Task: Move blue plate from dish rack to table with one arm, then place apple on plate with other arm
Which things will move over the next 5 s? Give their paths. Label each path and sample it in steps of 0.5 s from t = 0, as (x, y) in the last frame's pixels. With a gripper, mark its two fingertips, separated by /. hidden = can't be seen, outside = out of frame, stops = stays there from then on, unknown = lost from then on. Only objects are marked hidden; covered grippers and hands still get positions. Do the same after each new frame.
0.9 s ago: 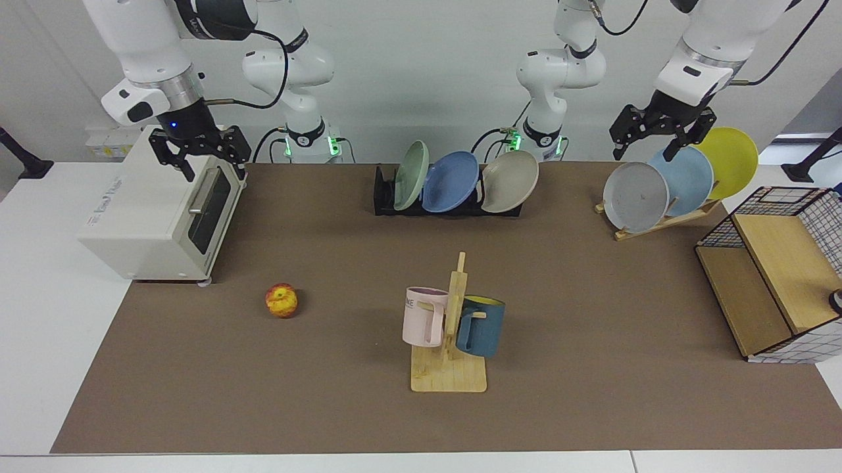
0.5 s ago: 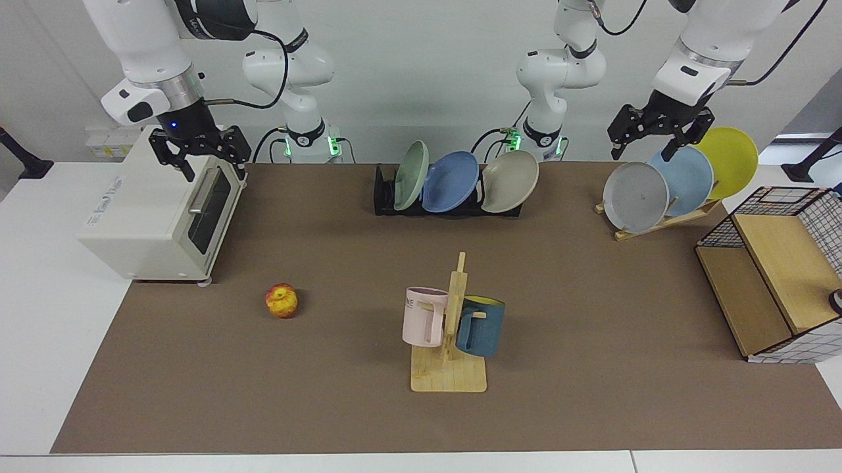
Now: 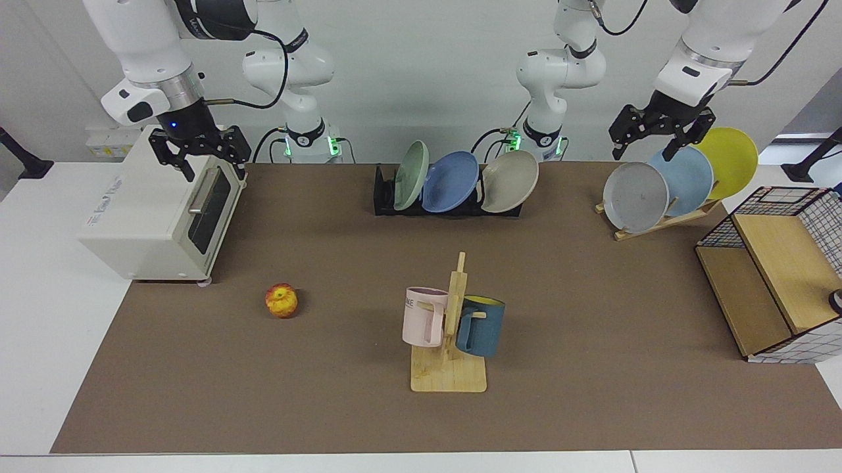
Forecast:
blue plate: (450, 181) (450, 181) (450, 181) (450, 181) (450, 181) (450, 181) (449, 177) (471, 184) (488, 218) (479, 249) (460, 258)
robot's left gripper: (618, 157)/(664, 158) (599, 150)/(644, 151) (543, 149)/(582, 156) (485, 168)/(517, 174) (460, 177)/(491, 182) (456, 182)/(476, 185) (463, 179)/(468, 180) (490, 185)/(495, 185) (511, 220)/(516, 221) (501, 256)/(505, 258) (484, 259)/(495, 263)
robot's right gripper: (196, 181)/(243, 179) (193, 181)/(240, 179) (211, 230)/(256, 227) (246, 286)/(287, 282) (258, 310)/(296, 305) (261, 313)/(298, 308) (270, 314)/(297, 310) (274, 316)/(302, 311) (265, 317)/(294, 312) (268, 314)/(298, 308) (261, 312)/(291, 306)

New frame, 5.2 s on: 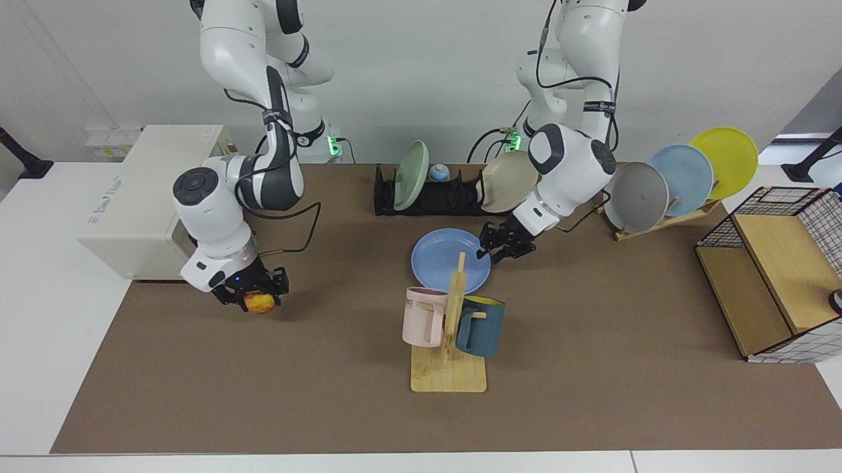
red-yellow apple: (259, 298) (288, 288) (366, 260) (432, 238) (448, 242) stops
robot's left gripper: (478, 257)/(492, 262) (486, 247)/(511, 253) (532, 199)/(570, 205) (561, 175)/(606, 179) (567, 175)/(612, 178) stops
robot's right gripper: (250, 310)/(279, 305) (277, 301)/(306, 295) (358, 268)/(386, 266) (425, 243)/(452, 243) (437, 249)/(462, 249) (442, 252)/(466, 253) (440, 255)/(467, 256) (423, 260)/(459, 262) (329, 241)/(370, 240) (229, 198)/(273, 191) (201, 196)/(246, 192)

